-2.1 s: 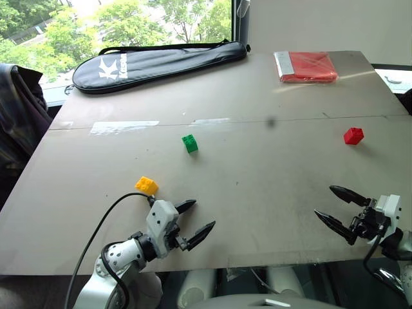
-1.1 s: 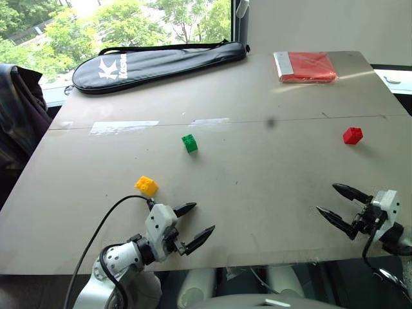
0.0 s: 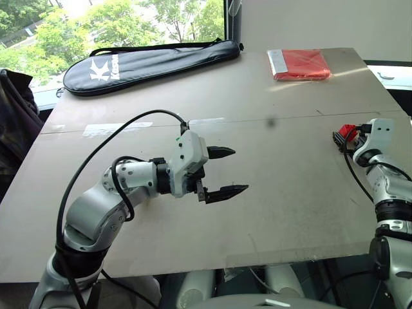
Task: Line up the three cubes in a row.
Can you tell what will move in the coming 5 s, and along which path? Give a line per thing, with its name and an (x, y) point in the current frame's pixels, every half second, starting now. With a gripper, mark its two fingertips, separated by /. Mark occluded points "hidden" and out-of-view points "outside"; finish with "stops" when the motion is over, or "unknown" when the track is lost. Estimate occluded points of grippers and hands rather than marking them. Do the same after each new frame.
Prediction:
red toy block: (348, 133) (335, 145) (305, 169) (284, 178) (280, 179) (280, 178) (281, 178) (284, 177) stops
left gripper: (236, 152)/(248, 186) (232, 159)/(245, 192) (225, 173)/(237, 205) (224, 174)/(234, 208) (223, 173)/(235, 207) (205, 174)/(222, 202) (175, 176)/(200, 195) (133, 186)/(165, 192) (149, 165)/(181, 170) (165, 145)/(197, 147) (177, 141)/(204, 142)
right gripper: (360, 130)/(333, 133) (341, 143)/(325, 147) (309, 164)/(297, 175) (285, 168)/(279, 189) (272, 166)/(276, 192) (279, 159)/(284, 188) (293, 154)/(297, 185) (307, 157)/(308, 190) (318, 158)/(312, 188) (328, 158)/(315, 185) (330, 158)/(315, 185)

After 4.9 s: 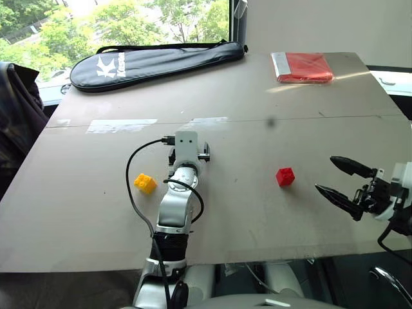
green toy block: hidden hidden (247, 159) (260, 178) (257, 179) (257, 178) (254, 177) stops
left gripper: (175, 142)/(206, 142) (183, 141)/(198, 142) (242, 155)/(250, 169) (257, 173)/(261, 187) (254, 174)/(257, 188) (246, 160)/(252, 182) (211, 161)/(223, 185) (159, 172)/(183, 181) (133, 174)/(162, 177) (125, 178)/(153, 181) (125, 187)/(151, 189)
right gripper: (330, 158)/(315, 185) (332, 158)/(315, 185) (334, 161)/(317, 188) (341, 178)/(323, 204) (341, 178)/(323, 204) (338, 174)/(321, 201) (328, 167)/(314, 195) (316, 164)/(306, 194) (314, 164)/(305, 195) (314, 166)/(305, 197) (314, 169)/(305, 199)

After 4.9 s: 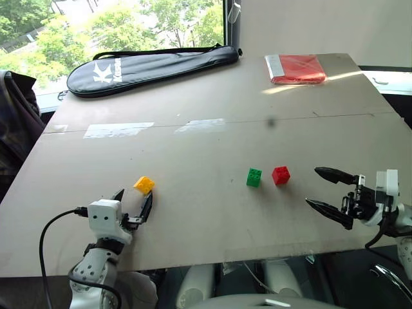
yellow toy block: (144, 185) (140, 183) (147, 179) (182, 175) (214, 176) (229, 176) (231, 177) (231, 178) (230, 178) stops
left gripper: (124, 189)/(151, 190) (127, 183)/(150, 184) (139, 179)/(157, 180) (177, 173)/(189, 181) (212, 171)/(218, 184) (227, 170)/(231, 184) (233, 169)/(235, 188) (234, 167)/(236, 192) (232, 166)/(232, 192) (212, 170)/(213, 200) (206, 170)/(209, 201)
right gripper: (314, 169)/(305, 199) (314, 169)/(304, 198) (312, 169)/(303, 201) (307, 172)/(302, 207) (312, 181)/(304, 215) (314, 182)/(305, 216) (314, 181)/(304, 215) (313, 180)/(302, 213) (299, 170)/(283, 201) (276, 164)/(259, 191) (270, 159)/(253, 186)

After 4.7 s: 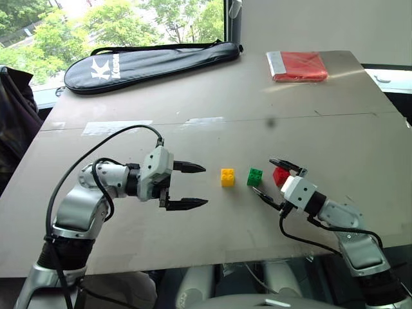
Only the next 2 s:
left gripper: (206, 170)/(208, 201) (207, 170)/(210, 201) (207, 170)/(212, 202) (201, 178)/(209, 206) (181, 190)/(198, 209)
right gripper: (269, 160)/(252, 187) (271, 159)/(255, 186) (272, 158)/(257, 184) (281, 163)/(265, 189) (315, 178)/(299, 202)

